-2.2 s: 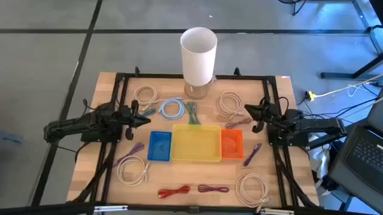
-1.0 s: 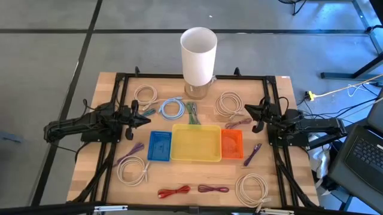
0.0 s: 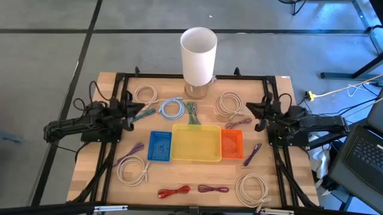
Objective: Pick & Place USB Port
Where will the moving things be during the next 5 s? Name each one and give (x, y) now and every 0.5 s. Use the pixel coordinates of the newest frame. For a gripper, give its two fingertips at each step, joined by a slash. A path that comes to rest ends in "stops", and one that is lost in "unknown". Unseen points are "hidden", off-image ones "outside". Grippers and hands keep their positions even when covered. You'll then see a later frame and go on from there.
white coiled cable: (229, 105) (229, 105) (229, 105) (229, 105) (229, 105) (229, 104) (229, 105) (216, 115) (193, 134) (190, 137) (194, 140)
robot's right gripper: (246, 104)/(246, 103) (239, 100)/(240, 99) (229, 105)/(230, 103) (228, 110)/(230, 105) (226, 115)/(228, 110) (230, 109)/(230, 108) (234, 106)/(235, 105) (214, 132)/(214, 130) (195, 147)/(195, 146) (192, 149)/(192, 148) (194, 152)/(194, 151)

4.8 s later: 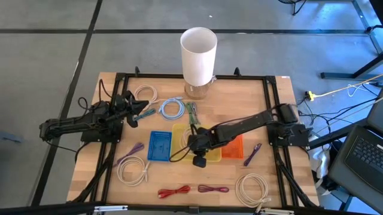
teal bundled cable: (143, 115) (143, 115) (143, 115) (143, 115) (143, 115) (145, 115) (150, 115) (154, 114) (160, 117) (166, 121) (172, 126)
robot's left gripper: (149, 102)/(149, 102) (149, 103)/(149, 103) (151, 106)/(151, 106) (147, 107)/(147, 107) (146, 114)/(149, 118) (142, 115)/(146, 119) (143, 117)/(143, 117) (153, 117)/(153, 117) (167, 117)/(167, 117) (174, 127)/(174, 127) (175, 125)/(175, 125)
robot's right gripper: (193, 151)/(194, 150) (194, 153)/(195, 150) (189, 147)/(191, 138) (206, 121)/(209, 113) (214, 117)/(217, 110) (214, 117)/(217, 110) (213, 117)/(217, 110) (213, 117)/(217, 110) (214, 120)/(218, 114) (209, 126)/(213, 119) (200, 152)/(201, 142)

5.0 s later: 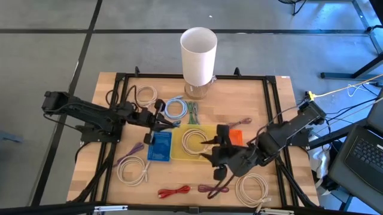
teal bundled cable: (172, 126) (176, 127) (184, 119) (203, 121) (207, 121) (209, 119) (217, 115) (224, 119) (227, 129) (233, 133) (234, 141)
robot's left gripper: (175, 125)/(175, 125) (178, 126)/(178, 127) (185, 118)/(185, 118) (204, 121)/(204, 121) (206, 120)/(206, 120) (206, 121)/(206, 121) (205, 120)/(204, 123) (181, 113)/(182, 120) (165, 113)/(167, 119) stops
robot's right gripper: (200, 152)/(201, 142) (200, 130)/(202, 121) (218, 126)/(220, 117) (211, 126)/(212, 117) (211, 125)/(212, 118) (208, 121)/(209, 117) (213, 113)/(213, 113) (227, 115)/(227, 115) (228, 125)/(228, 124) (231, 131)/(231, 131) (234, 138)/(234, 138)

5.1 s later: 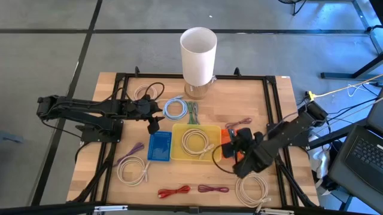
teal bundled cable: (233, 143) (228, 140) (226, 141) stops
purple bundled cable: (130, 154) (130, 154) (130, 154) (130, 154) (130, 154) (130, 154) (130, 154) hidden hidden (136, 144) (153, 137)
robot's left gripper: (163, 111)/(165, 117) (163, 111)/(165, 118) (163, 111)/(164, 118) (163, 111)/(165, 118) (158, 115)/(160, 121) (143, 129)/(146, 134) (134, 141)/(137, 147) (131, 144)/(135, 150) (134, 148)/(134, 148) (142, 137)/(142, 137) (156, 132)/(156, 132)
robot's right gripper: (233, 137)/(233, 137) (228, 134)/(228, 134) (226, 135)/(226, 135) (225, 135)/(229, 134) (225, 128)/(229, 125) (225, 126)/(229, 121) (224, 128)/(228, 123) (224, 129)/(228, 124) (224, 129)/(228, 124) stops

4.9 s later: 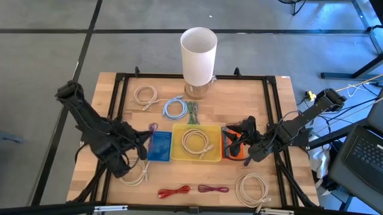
robot's left gripper: (153, 132)/(153, 132) (160, 130)/(160, 130) (156, 134)/(157, 134) (156, 132)/(158, 134) (155, 127)/(161, 131) (150, 116)/(155, 123) (148, 111)/(152, 119) (142, 99)/(148, 104) (139, 96)/(145, 101) (145, 100)/(149, 105) (147, 103)/(150, 107)
robot's right gripper: (223, 132)/(227, 127) (223, 132)/(227, 127) (223, 133)/(227, 128) (223, 133)/(226, 128) (223, 133)/(226, 128) (224, 134)/(227, 129) (230, 121)/(235, 116) (226, 116)/(230, 112) (221, 118)/(225, 114) (220, 124)/(223, 119) (220, 126)/(224, 121)

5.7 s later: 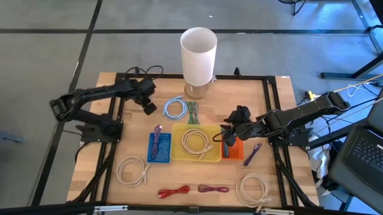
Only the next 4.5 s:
white coiled cable: (142, 96) (158, 110) (173, 124) (188, 139) stops
robot's left gripper: (147, 102)/(148, 103) (168, 116)/(168, 117) (179, 145)/(178, 146) (183, 147)/(182, 149) (182, 149)/(181, 150) (181, 149)/(181, 150) (182, 142)/(179, 150) (176, 134)/(174, 143) (149, 105)/(154, 111) (145, 104)/(150, 109)
robot's right gripper: (220, 125)/(224, 120) (220, 125)/(224, 120) (220, 125)/(224, 120) (220, 125)/(224, 120) (220, 125)/(224, 120) (220, 125)/(224, 120) (220, 125)/(224, 120) (224, 127)/(227, 122) (219, 122)/(223, 118) (203, 110)/(207, 107)

